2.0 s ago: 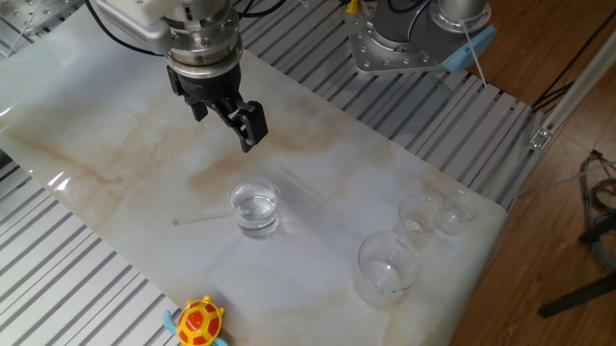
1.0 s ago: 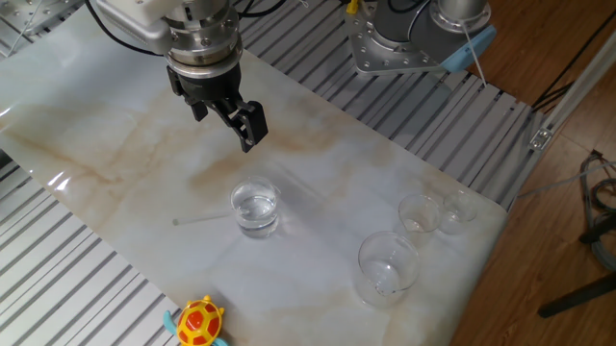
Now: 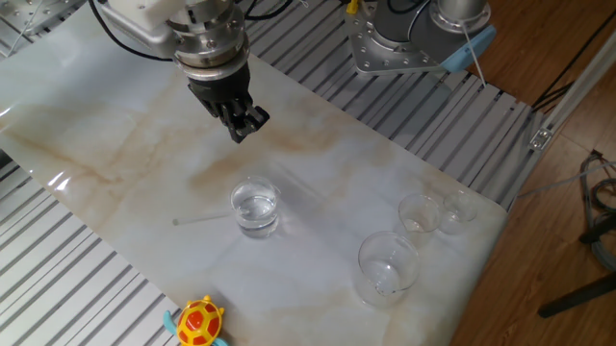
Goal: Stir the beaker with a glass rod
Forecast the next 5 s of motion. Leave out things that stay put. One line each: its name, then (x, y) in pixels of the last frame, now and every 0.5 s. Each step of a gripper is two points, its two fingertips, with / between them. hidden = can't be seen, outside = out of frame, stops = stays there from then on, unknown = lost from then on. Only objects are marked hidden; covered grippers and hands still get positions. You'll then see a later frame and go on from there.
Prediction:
gripper: (242, 137)/(241, 136) (243, 137)/(243, 136) (246, 132)/(246, 132) (247, 141)/(247, 141) (226, 136)/(225, 135) (212, 140)/(211, 140) (195, 151)/(194, 151) (187, 162)/(186, 161) (184, 162)/(184, 162) (185, 177)/(184, 177) (181, 173)/(180, 173)

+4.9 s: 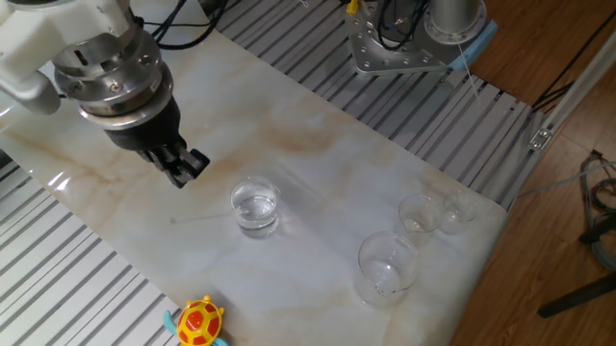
gripper: (184, 178)/(184, 178) (173, 166)/(172, 166) (167, 165)/(166, 165) (173, 169)/(173, 169) (193, 173)/(167, 160) (194, 175)/(170, 161) (200, 183)/(174, 166) (200, 203)/(173, 185) (197, 217)/(170, 198) stops

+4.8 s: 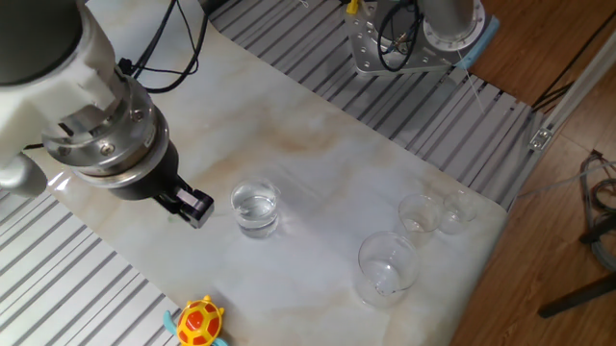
glass stirring rod: (218, 216) (218, 216) (218, 216) (218, 216) (218, 216) (218, 216) (216, 215) (215, 213) (215, 211) (215, 207) (214, 203)
gripper: (200, 216)/(171, 199) (200, 219)/(175, 203) (203, 225)/(177, 208) (197, 233)/(169, 216) (195, 229)/(172, 216) (195, 225)/(176, 214) (192, 219)/(181, 213) (190, 216)/(183, 211) (186, 210)/(185, 210) (188, 206)/(187, 205) (187, 198)/(186, 198)

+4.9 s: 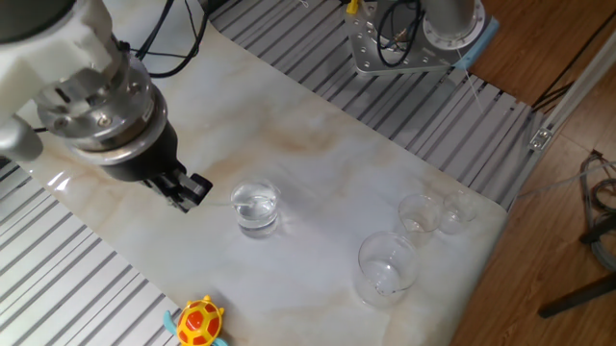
gripper: (186, 200)/(186, 199) (186, 200)/(185, 199) (179, 190)/(178, 190) (191, 194)/(191, 193) (181, 192)/(180, 192) (192, 191)/(192, 191) (178, 191)/(177, 191) (194, 192)/(193, 192) (191, 198)/(190, 198) (195, 189)/(195, 189) (192, 181)/(191, 180)

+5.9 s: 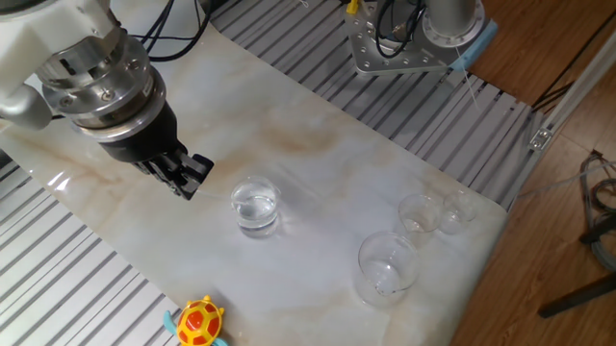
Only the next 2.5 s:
glass stirring rod: (218, 197) (219, 201) (217, 206) (208, 211) (203, 208) (203, 208)
gripper: (189, 188)/(188, 188) (187, 193)/(186, 193) (194, 198)/(184, 193) (200, 198)/(175, 189) (197, 190)/(174, 182) (169, 169)/(169, 169)

